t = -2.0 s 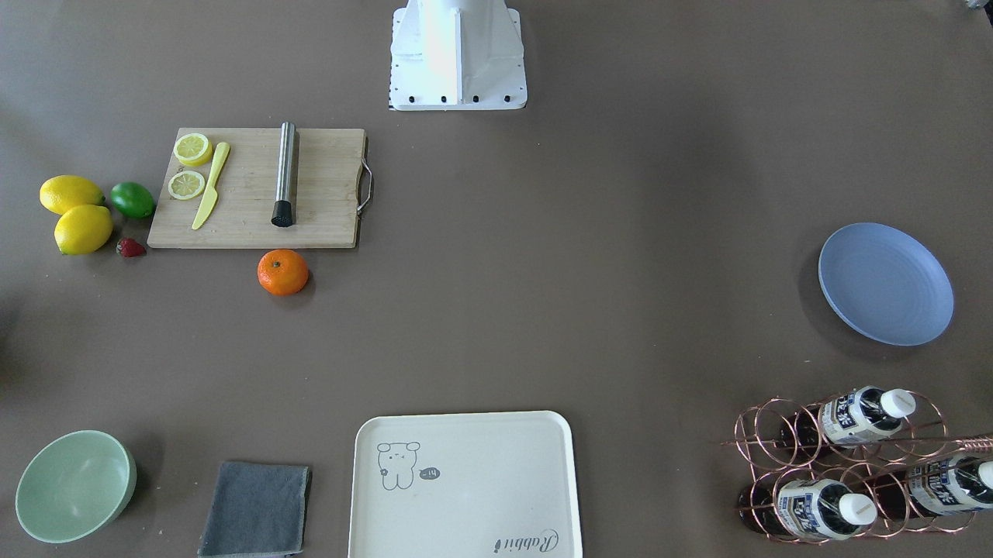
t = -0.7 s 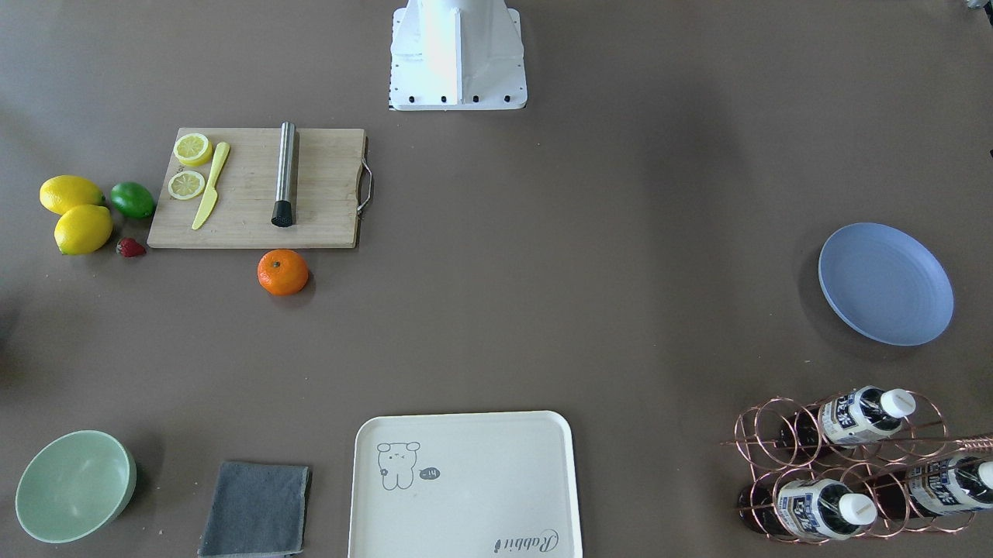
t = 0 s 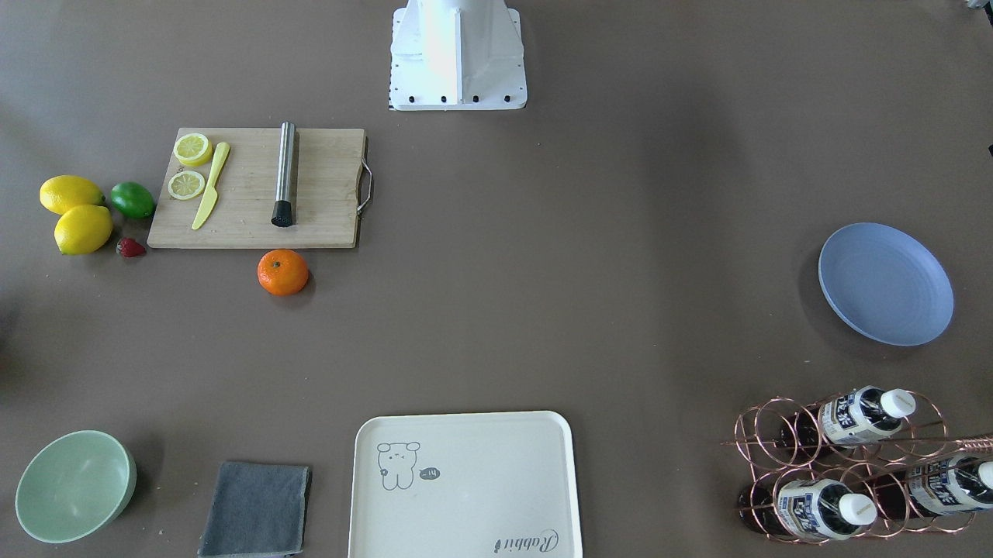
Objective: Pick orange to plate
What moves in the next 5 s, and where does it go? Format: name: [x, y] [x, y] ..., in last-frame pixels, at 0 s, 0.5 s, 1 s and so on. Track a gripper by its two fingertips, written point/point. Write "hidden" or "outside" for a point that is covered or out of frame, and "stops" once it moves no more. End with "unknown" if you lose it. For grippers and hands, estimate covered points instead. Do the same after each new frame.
blue plate: [886, 284] [886, 284] [886, 284] [886, 284] [886, 284] [886, 284] [877, 286] [836, 290] [717, 272] [583, 251] [500, 232]
robot's left gripper: outside outside outside outside/[974, 245] [981, 280]/[930, 274] [965, 283]/[926, 278] [948, 283]/[937, 282] [909, 284]/[907, 284] [784, 252]/[782, 252] [642, 234]/[640, 234] [544, 216]/[542, 216]
robot's right gripper: outside outside outside outside outside outside [61, 236]/outside [112, 232]/[49, 249] [173, 222]/[108, 238] [255, 230]/[195, 244] [286, 234]/[229, 248]

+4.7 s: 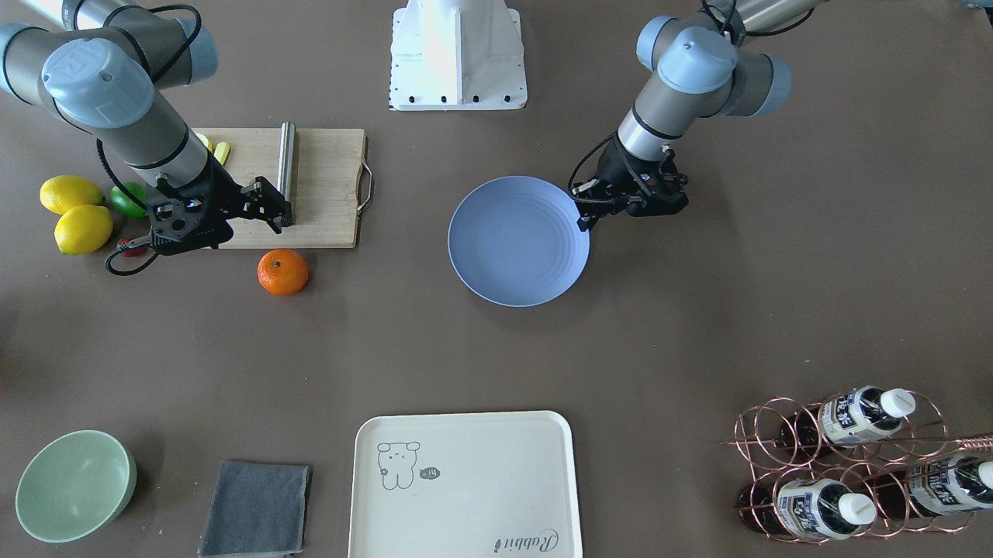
blue plate: [518, 240] [484, 225] [449, 209] stops
orange: [282, 273] [282, 273] [282, 273] [292, 273] [349, 245] [421, 208] [441, 197] stops
robot's left gripper: [586, 226]/[584, 226] [525, 206]/[523, 206] [511, 195]/[509, 196] [529, 198]/[500, 199] [624, 223]/[576, 221] [766, 235]/[715, 229] [830, 228]/[777, 221] [832, 228]/[779, 220] [836, 227]/[783, 219] [884, 225]/[831, 217] outside/[968, 201]
robot's right gripper: [277, 231]/[219, 245] [296, 242]/[239, 255] [304, 263]/[250, 275] [307, 272]/[263, 281] [367, 249]/[322, 257] [446, 207]/[405, 213] [465, 194]/[425, 199] [461, 199]/[421, 203] [460, 201]/[409, 207] [370, 210]/[307, 215] [90, 246]/[14, 260]

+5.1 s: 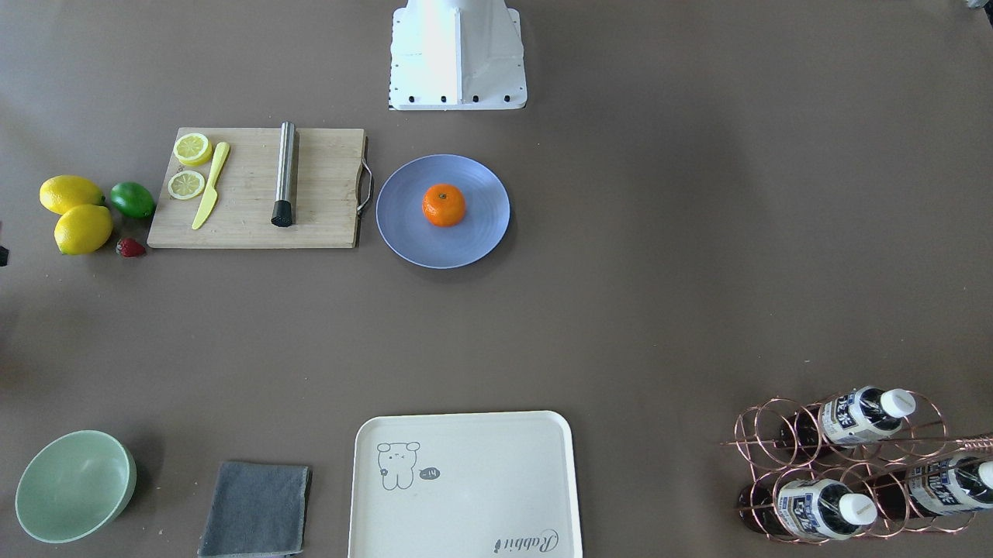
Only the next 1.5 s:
robot's right gripper: [3, 259]/outside outside outside outside

